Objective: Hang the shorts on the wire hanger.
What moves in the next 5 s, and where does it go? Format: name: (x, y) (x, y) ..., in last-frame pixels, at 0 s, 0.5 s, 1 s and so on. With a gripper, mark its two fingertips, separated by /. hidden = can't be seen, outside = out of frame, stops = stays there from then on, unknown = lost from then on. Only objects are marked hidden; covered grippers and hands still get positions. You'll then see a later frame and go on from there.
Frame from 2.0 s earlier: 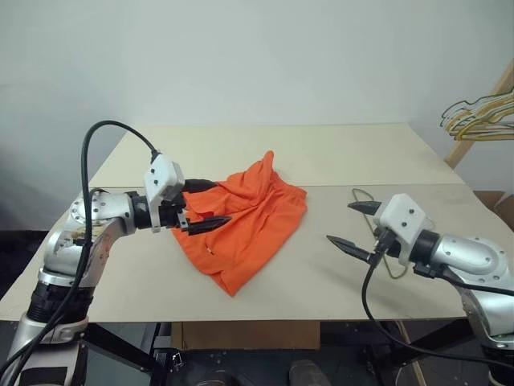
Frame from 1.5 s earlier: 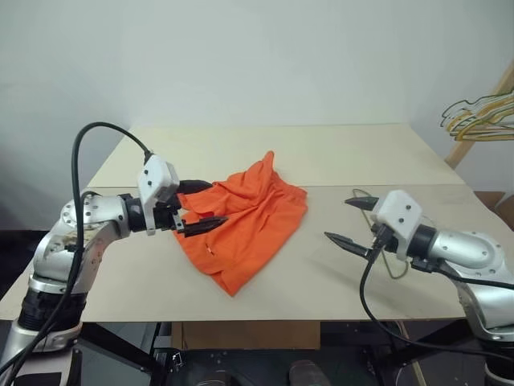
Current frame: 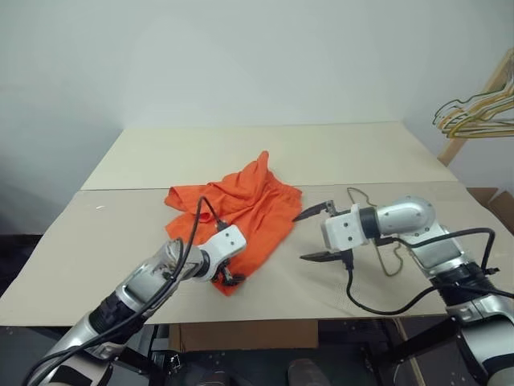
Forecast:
orange shorts: (235, 220) (233, 219) (224, 221) (222, 222) (224, 223) (237, 203) (246, 176) (255, 150) (238, 217) (233, 251) (245, 256)
olive wire hanger: (381, 228) (381, 228) (379, 228) (381, 228) (382, 229) (375, 226) (364, 220) (353, 215) (341, 217) (351, 217) (363, 225)
left gripper: (220, 260)/(245, 277) (230, 265)/(233, 268) (197, 261)/(198, 265) (182, 259)/(182, 262) (187, 262)/(187, 265) (194, 223)/(194, 226) (198, 173)/(198, 177) (202, 123)/(202, 127) (181, 280)/(180, 282) (184, 341)/(183, 344) (181, 246)/(181, 296)
right gripper: (292, 220)/(300, 257) (292, 228)/(301, 265) (288, 207)/(292, 239) (279, 212)/(285, 227) (290, 218)/(291, 221) (306, 202)/(307, 206) (315, 184)/(315, 187) (324, 165)/(322, 168) (303, 227)/(306, 232) (315, 265)/(319, 270) (357, 224)/(345, 259)

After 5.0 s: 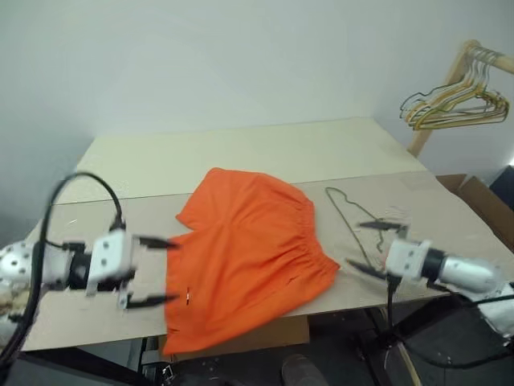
orange shorts: (245, 256) (247, 255) (247, 255) (243, 257) (239, 258) (235, 260) (233, 260) (233, 260) (239, 258) stops
olive wire hanger: (363, 225) (367, 225) (357, 216) (329, 192) (300, 167) (290, 173) (285, 177) (282, 183) (282, 188) (295, 193) (347, 219)
left gripper: (181, 246)/(181, 296) (226, 192)/(239, 228) (239, 187)/(250, 222) (237, 173)/(250, 205) (236, 159)/(250, 188) (242, 185)/(250, 203) (245, 205)/(247, 211) (238, 207)/(238, 210) (236, 210)/(236, 213) (237, 208)/(238, 216) (240, 197)/(244, 224)
right gripper: (357, 224)/(345, 259) (384, 242)/(369, 246) (377, 244)/(370, 247) (366, 202)/(362, 206) (356, 160)/(354, 165) (346, 159)/(343, 167) (341, 158)/(337, 171) (344, 162)/(337, 202) (321, 193)/(324, 221) (328, 213)/(327, 217) (359, 256)/(358, 259)

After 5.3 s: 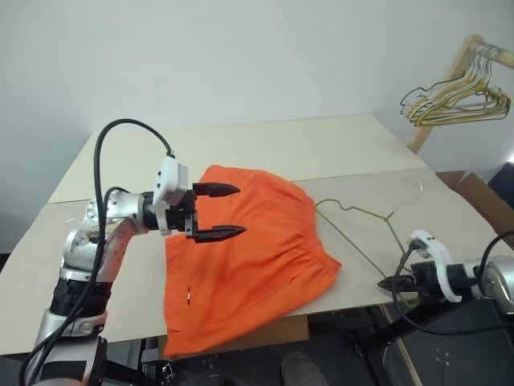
orange shorts: (245, 256) (256, 253) (263, 252) (262, 250) (258, 250) (246, 261) (243, 265) (257, 253) (255, 245) (243, 255) (233, 261)
olive wire hanger: (378, 235) (380, 240) (370, 235) (352, 225) (346, 224) (347, 240) (340, 236) (336, 208) (308, 179) (278, 185) (276, 187)
left gripper: (241, 190)/(247, 229) (239, 199)/(245, 239) (237, 201)/(243, 241) (235, 200)/(240, 241) (230, 199)/(235, 240) (228, 199)/(233, 240) (229, 199)/(234, 240) (232, 195)/(237, 236) (218, 158)/(223, 202) (234, 169)/(224, 207) (224, 208)/(226, 212)
right gripper: (378, 282)/(377, 285) (382, 289)/(380, 291) (373, 284)/(371, 286) (355, 270)/(353, 272) (355, 268)/(354, 271) (365, 289)/(364, 292) (346, 280)/(345, 283) (337, 251)/(336, 254) (332, 220)/(331, 224) (317, 212)/(316, 216) (320, 215)/(319, 219)

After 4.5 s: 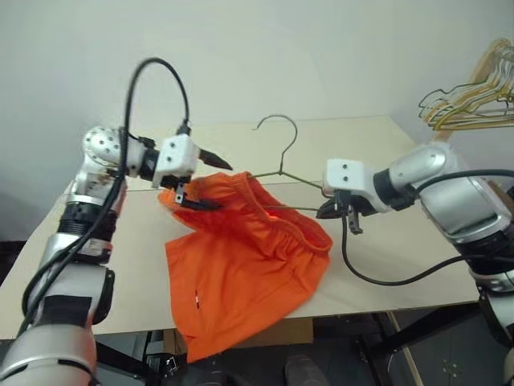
orange shorts: (243, 255) (233, 261) (233, 263) (233, 262) (234, 261) (249, 262) (265, 264) (272, 265) (266, 266) (261, 266) (261, 266)
olive wire hanger: (278, 185) (276, 187) (279, 197) (281, 187) (283, 179) (278, 195) (273, 211) (273, 224) (274, 224) stops
left gripper: (234, 169)/(224, 207) (224, 208)/(226, 212) (232, 202)/(234, 204) (232, 203)/(234, 205) (231, 203)/(233, 207) (225, 212)/(226, 215) (218, 220)/(220, 223) (219, 227)/(221, 230) (220, 225)/(222, 228) (220, 223)/(221, 226) (215, 210)/(220, 224)
right gripper: (317, 212)/(316, 216) (320, 215)/(319, 219) (322, 208)/(320, 227) (323, 231)/(313, 250) (318, 253)/(298, 271) (329, 242)/(316, 255) (340, 231)/(334, 238) (332, 219)/(328, 226) (301, 207)/(295, 228) (273, 200)/(267, 225) (269, 210)/(267, 215)

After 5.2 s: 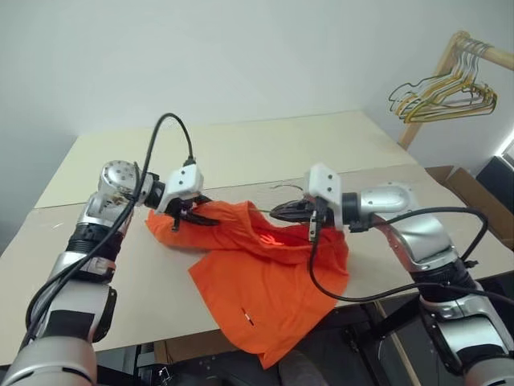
orange shorts: (261, 266) (262, 268) (265, 265) (270, 262) (283, 254) (283, 253) (283, 248) (285, 244) (284, 244) (285, 245) (318, 240)
olive wire hanger: (279, 222) (282, 224) (287, 222) (292, 214) (308, 201) (293, 199) (293, 193) (294, 187) (294, 186) (294, 188) (343, 186)
left gripper: (214, 201)/(221, 223) (205, 208)/(201, 235) (204, 214)/(205, 217) (201, 216)/(203, 220) (210, 191)/(204, 223) (246, 190)/(240, 225) (245, 207)/(247, 210) (244, 204)/(245, 207) (243, 203)/(245, 205) (243, 205)/(244, 208) (249, 183)/(257, 191)
right gripper: (271, 211)/(269, 215) (279, 214)/(278, 217) (287, 211)/(286, 215) (291, 205)/(289, 208) (300, 191)/(298, 195) (285, 188)/(284, 191) (286, 183)/(285, 187) (331, 146)/(321, 180) (341, 184)/(329, 215) (329, 208)/(325, 217) (363, 213)/(360, 218)

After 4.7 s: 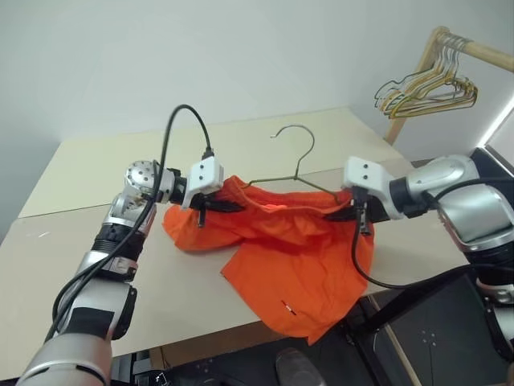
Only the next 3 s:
orange shorts: (285, 244) (340, 236) (394, 228) (455, 232) (464, 252) (468, 264) (465, 266)
olive wire hanger: (294, 188) (375, 185) (457, 182) hidden hidden hidden hidden
left gripper: (243, 207)/(245, 209) (252, 168)/(265, 180) (261, 129)/(285, 150) (266, 116)/(292, 141) (267, 120)/(293, 146) (266, 120)/(293, 147) (252, 124)/(279, 151)
right gripper: (325, 213)/(323, 217) (388, 213)/(385, 218) (450, 214)/(448, 218) outside outside outside (492, 87)/(477, 121)

